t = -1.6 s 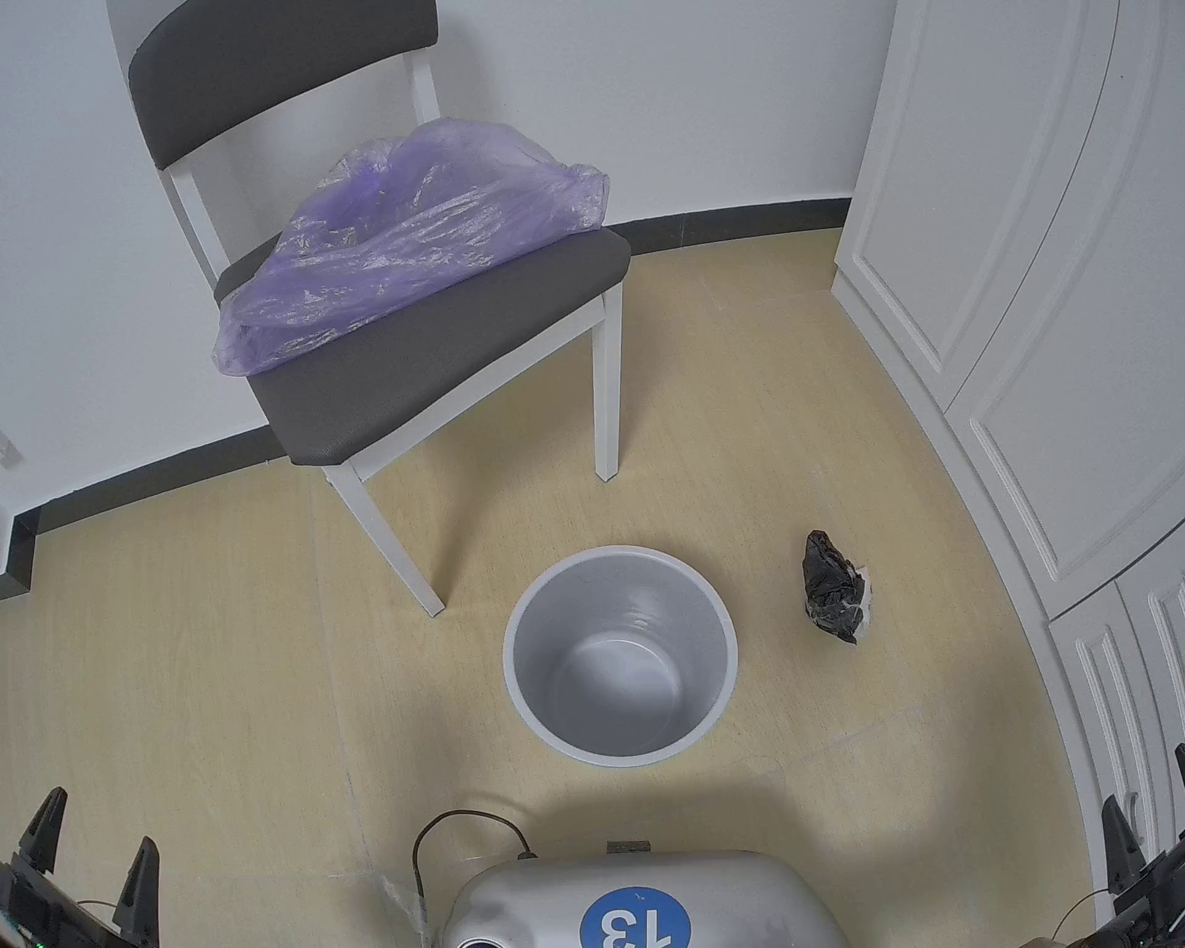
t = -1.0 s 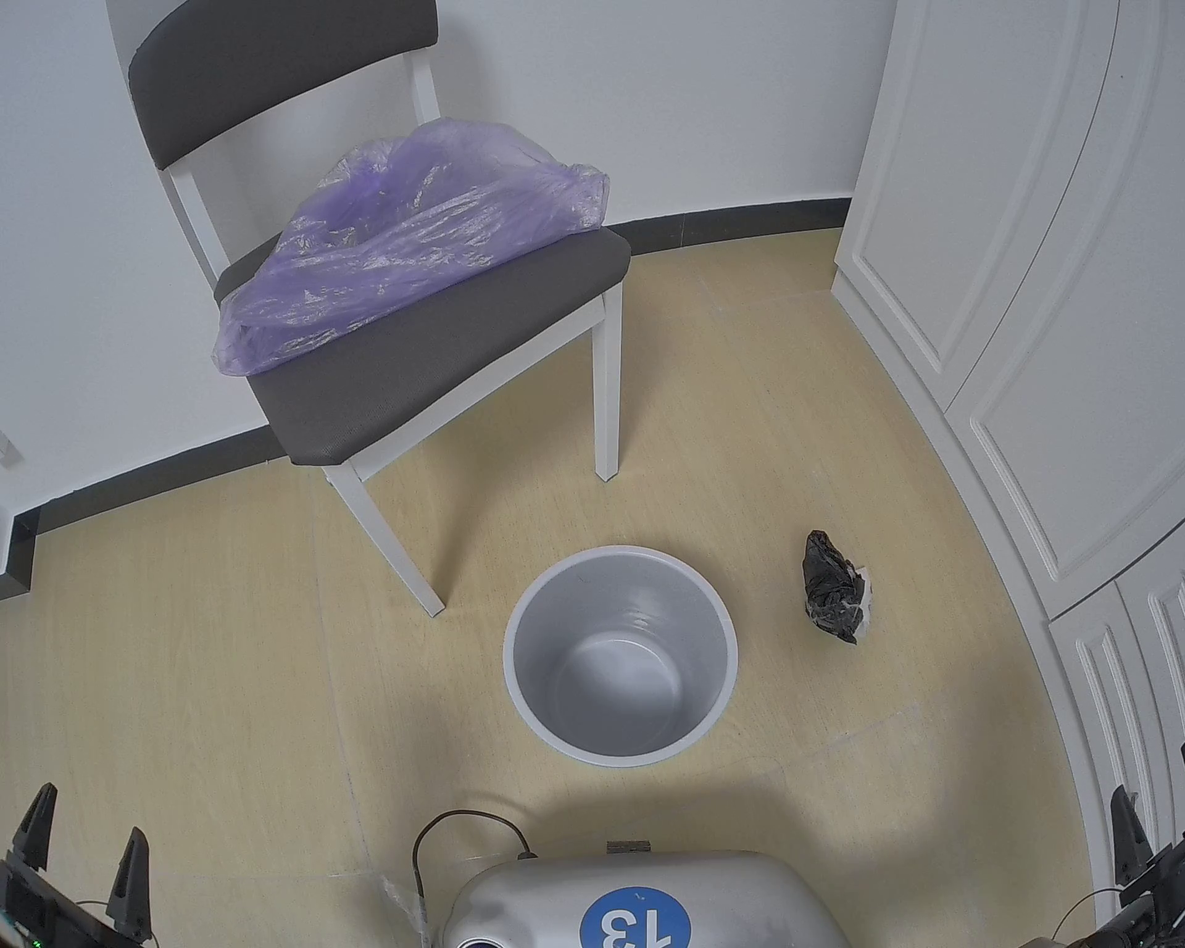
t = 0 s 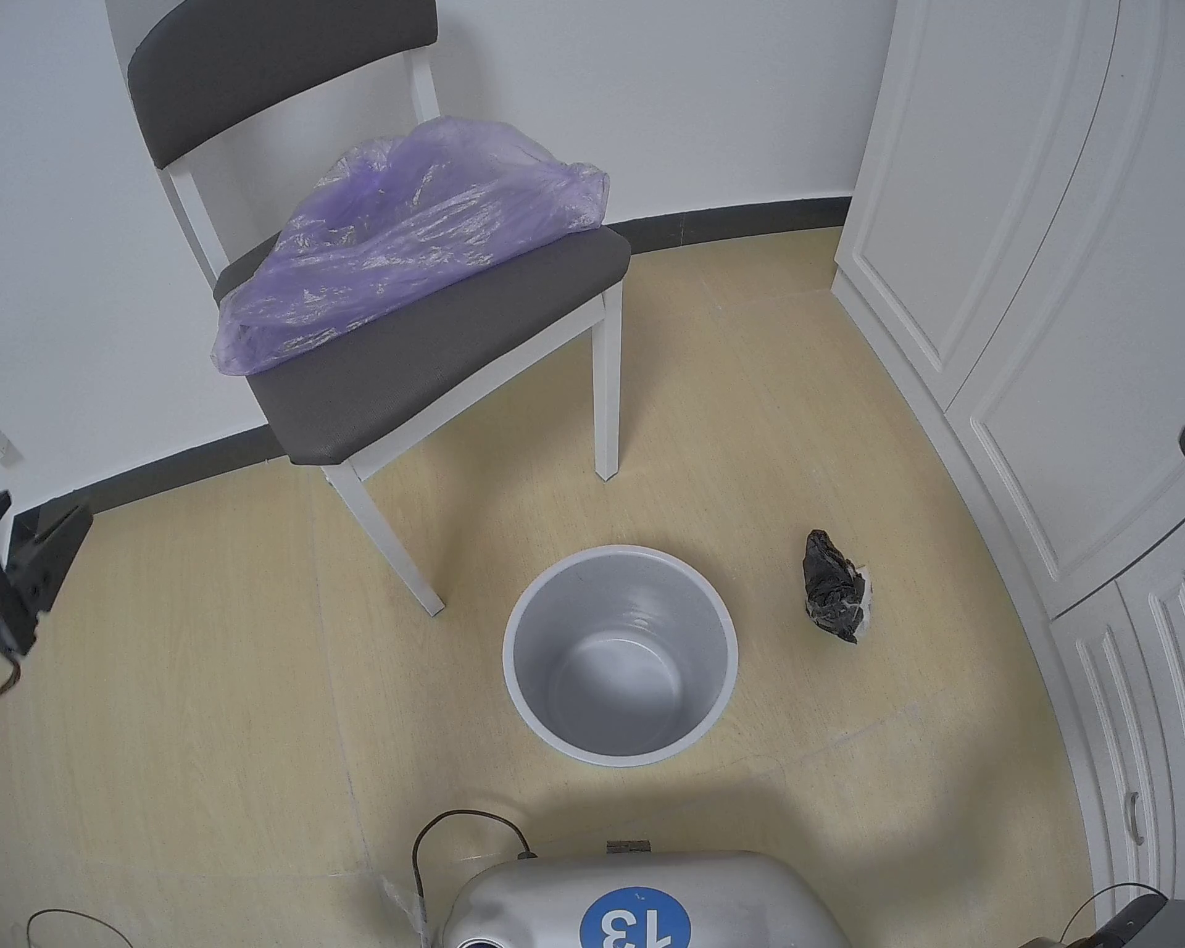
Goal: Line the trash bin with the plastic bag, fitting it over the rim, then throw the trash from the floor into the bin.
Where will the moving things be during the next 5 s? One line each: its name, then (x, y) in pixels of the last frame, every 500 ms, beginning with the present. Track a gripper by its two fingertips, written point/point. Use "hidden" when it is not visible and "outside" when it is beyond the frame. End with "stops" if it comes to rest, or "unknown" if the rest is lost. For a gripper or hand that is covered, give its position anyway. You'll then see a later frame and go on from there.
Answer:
purple plastic bag: (404, 237) (404, 237) (404, 237) (404, 237) (404, 236) (407, 227) (427, 213) (481, 185) (571, 175) (648, 236) (653, 269)
robot's left gripper: (22, 483)/(103, 496) (120, 349)/(200, 372) (168, 337)/(246, 362) (188, 320)/(267, 341) (222, 331)/(227, 332) (233, 298)/(237, 300) (290, 217)/(295, 218) (381, 96)/(388, 97) outside outside outside
robot's right gripper: (1175, 418)/outside (1045, 371)/(1104, 406) (1016, 369)/(1079, 405) (1017, 362)/(1079, 399) (1020, 351)/(1079, 393) (1022, 351)/(1080, 395) (978, 374)/(1035, 407) (955, 427)/(1015, 444) (944, 453)/(1010, 467) (997, 413)/(1050, 436) (935, 487)/(996, 492)

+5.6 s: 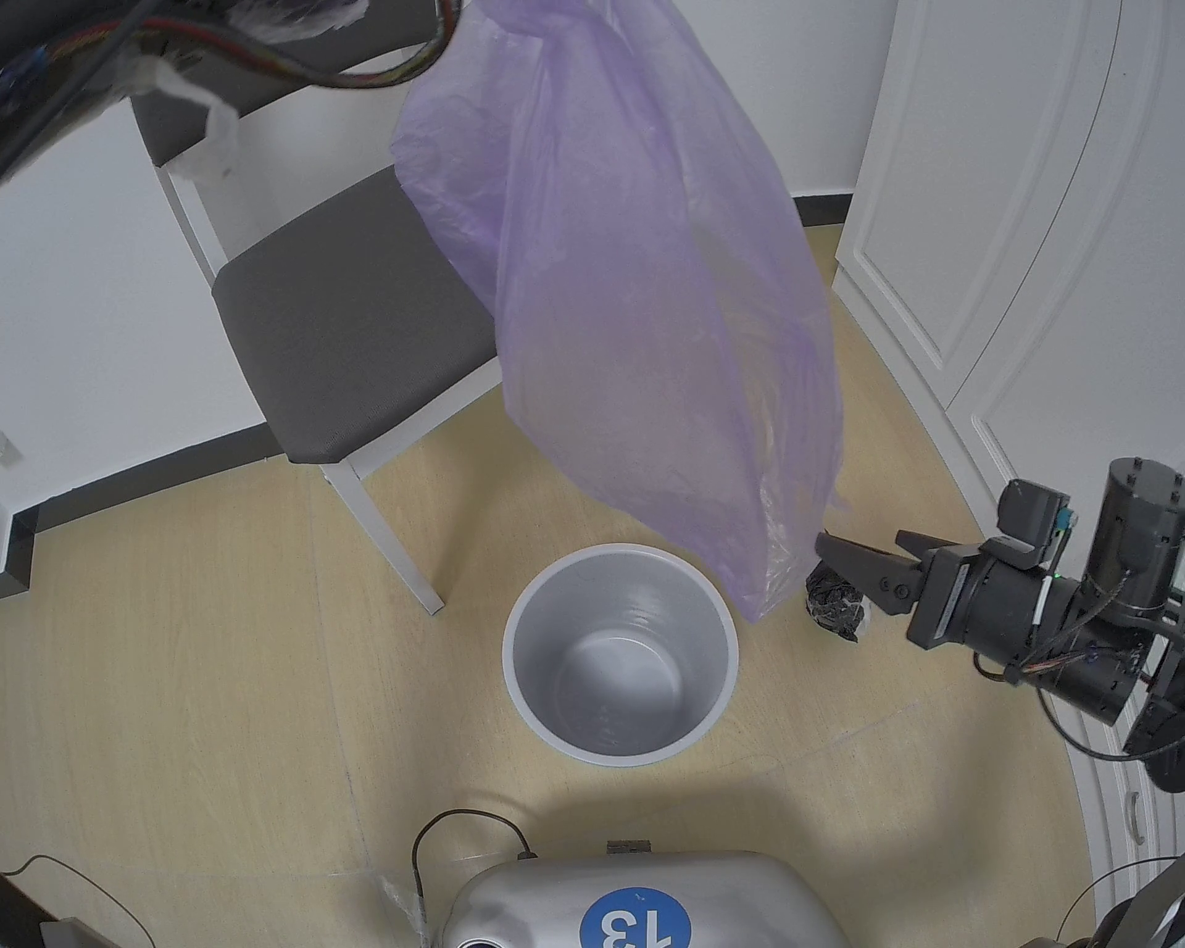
purple plastic bag: (639, 283) (639, 301) (640, 301) (639, 297) (633, 300) (622, 303) (624, 311) (634, 395) (641, 530) (655, 591) (672, 603)
robot's left gripper: outside outside outside outside outside outside outside (387, 324)/(394, 328) (422, 430)/(428, 433) (628, 433)/(635, 436) (712, 493)/(719, 495)
robot's right gripper: (811, 548)/(888, 547) (737, 542)/(818, 552) (743, 543)/(822, 556) (750, 542)/(829, 555) (760, 534)/(838, 547) (754, 566)/(833, 572) (803, 566)/(806, 566) (886, 559)/(888, 559) (873, 538)/(876, 536) (746, 501)/(750, 498) (705, 521)/(709, 518)

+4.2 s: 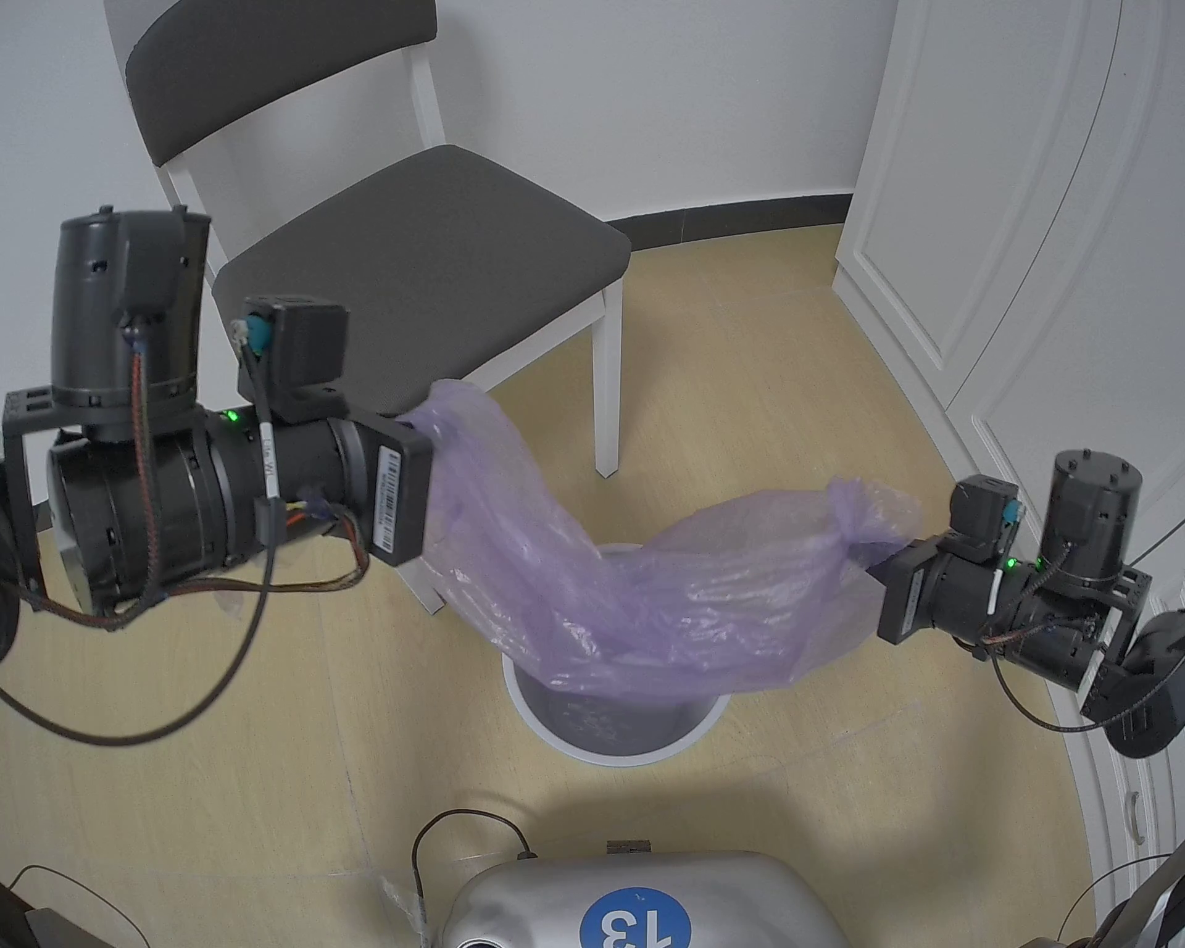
purple plastic bag: (644, 583) (662, 596) (679, 608) (696, 620) (653, 653) (613, 667) (635, 637) (631, 657) (626, 676) (622, 696) (622, 711)
robot's left gripper: (468, 442)/(475, 444) (702, 474)/(709, 477) (692, 488)/(698, 490) (648, 504)/(654, 505) (589, 569)/(594, 570) (547, 593)/(552, 593) (529, 574)/(534, 574) (485, 646)/(489, 647) (458, 659)/(462, 660) (451, 677)/(455, 678) (427, 701)/(431, 703)
robot's right gripper: (827, 531)/(830, 529) (707, 493)/(711, 490) (720, 526)/(724, 523) (717, 568)/(721, 566) (649, 593)/(653, 591) (599, 599)/(603, 597) (701, 543)/(705, 542) (782, 594)/(786, 593) (794, 660)/(798, 658) (803, 675)/(806, 673) (823, 692)/(826, 690)

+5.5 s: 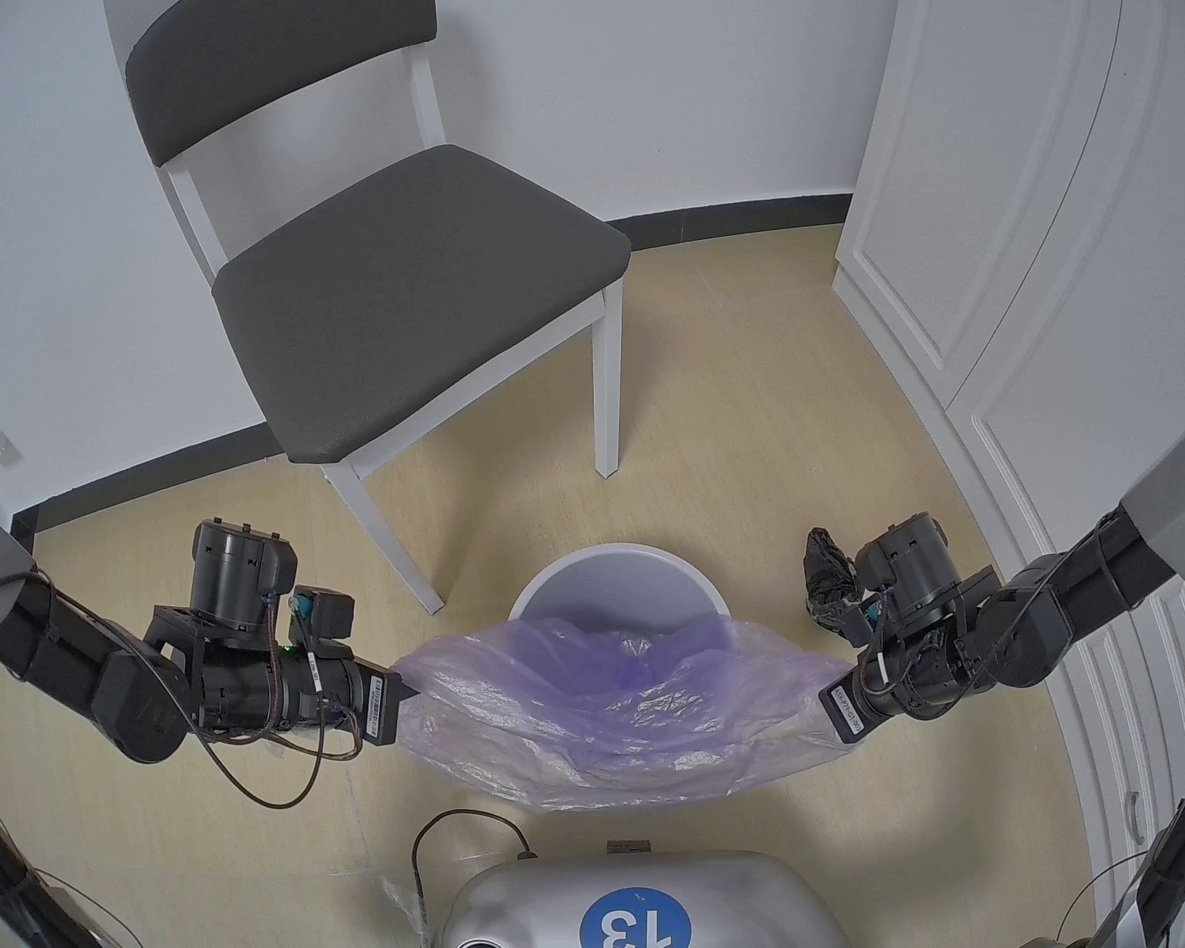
purple plastic bag: (624, 711) (625, 707) (625, 704) (624, 705) (623, 712) (624, 713) (624, 713) (626, 714) (630, 687) (634, 651) (633, 629)
robot's left gripper: (419, 690)/(423, 692) (439, 709)/(443, 711) (457, 684)/(460, 685) (448, 684)/(451, 686) (456, 692)/(459, 693) (441, 679)/(474, 693) (417, 664)/(488, 694) (415, 661)/(486, 691) (411, 649)/(482, 677) (413, 623)/(486, 639) (411, 610)/(485, 622)
robot's right gripper: (841, 699)/(845, 697) (813, 702)/(816, 699) (812, 683)/(816, 681) (817, 714)/(835, 703) (808, 730)/(877, 667) (702, 712)/(777, 621) (590, 765)/(649, 675) (594, 731)/(616, 700) (646, 593)/(649, 591) (639, 514)/(642, 512) (630, 484)/(634, 483)

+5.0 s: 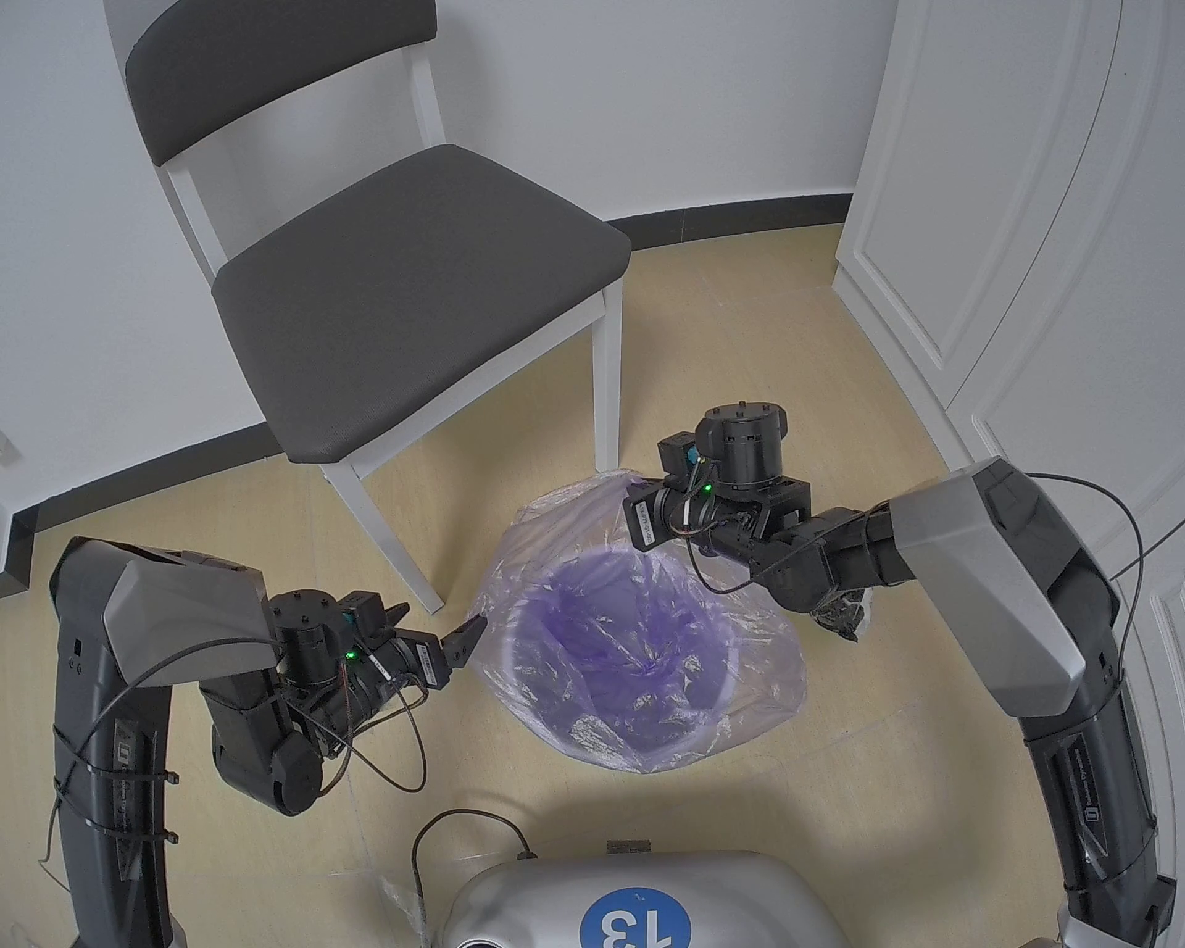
purple plastic bag: (633, 628) (635, 639) (640, 642) (649, 641) (642, 647) (639, 651) (640, 651) (640, 650) (641, 658) stops
robot's left gripper: (412, 610)/(485, 622) (413, 611)/(487, 623) (429, 604)/(507, 622) (463, 526)/(544, 552) (401, 571)/(480, 609) (371, 581)/(449, 612) (471, 536)/(553, 570) (480, 523)/(557, 550) (471, 539)/(544, 562) (462, 555)/(533, 577) (439, 533)/(515, 551)
robot's right gripper: (630, 482)/(634, 481) (601, 522)/(677, 495) (655, 542)/(736, 503) (710, 622)/(783, 565) (711, 618)/(784, 562) (707, 617)/(781, 562) (709, 599)/(784, 548) (717, 581)/(791, 536) (721, 584)/(792, 543) (713, 581)/(786, 549) (749, 556)/(825, 523)

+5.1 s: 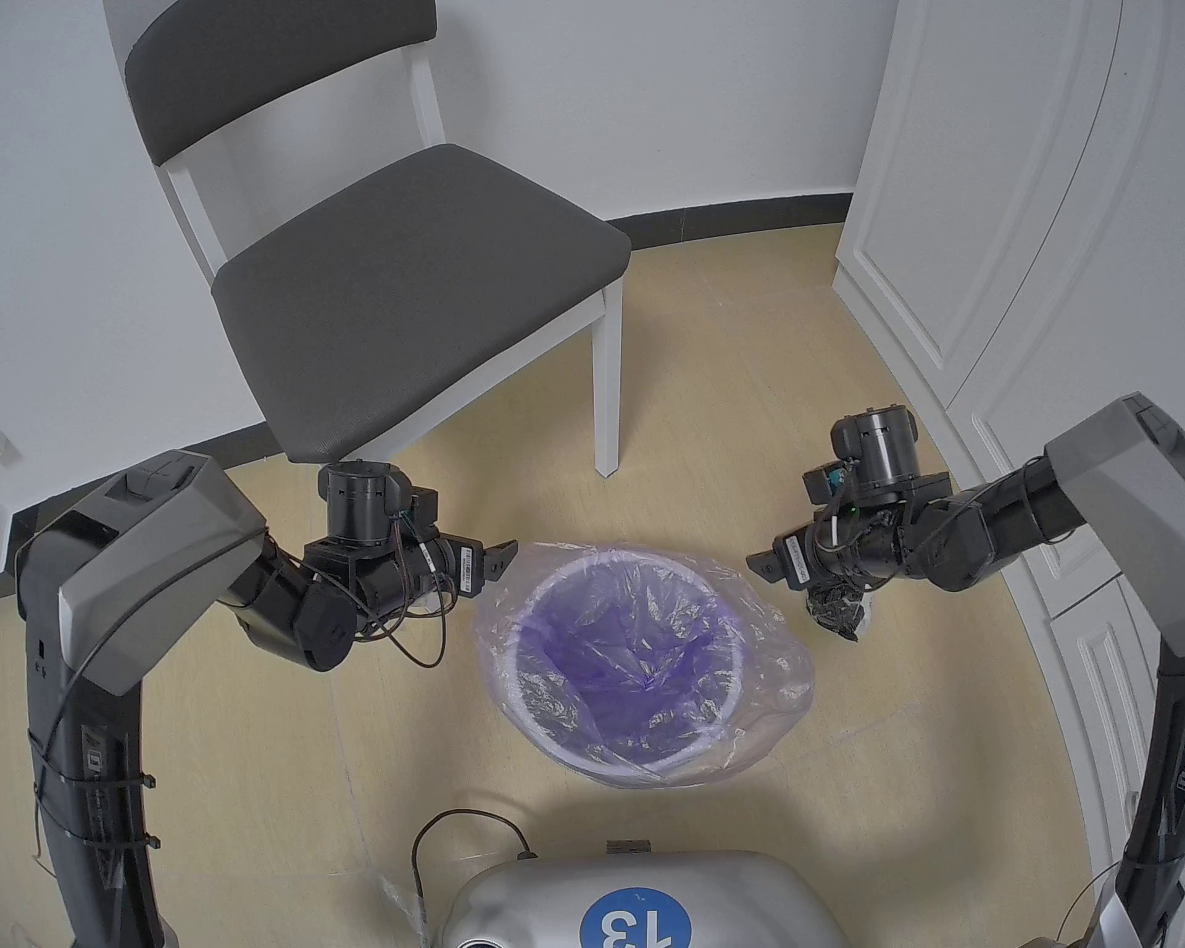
crumpled black trash: (835, 587) (835, 587) (835, 587) hidden (835, 587) (835, 587) (835, 587) (835, 586) (821, 568) (757, 500) (629, 661)
robot's left gripper: (435, 533)/(512, 552) (414, 536)/(496, 556) (410, 533)/(494, 553) (409, 537)/(494, 558) (397, 544)/(484, 565) (389, 559)/(478, 583) (377, 554)/(466, 576) (357, 552)/(445, 569) (345, 574)/(432, 588) (342, 563)/(431, 578) (316, 540)/(402, 555)
robot's right gripper: (759, 567)/(833, 532) (795, 693)/(861, 637) (750, 663)/(813, 615) (719, 619)/(781, 578) (734, 610)/(800, 571) (797, 576)/(865, 542) (794, 567)/(858, 547) (811, 567)/(830, 564) (839, 513)/(843, 513) (741, 466)/(746, 463) (608, 615)/(614, 611)

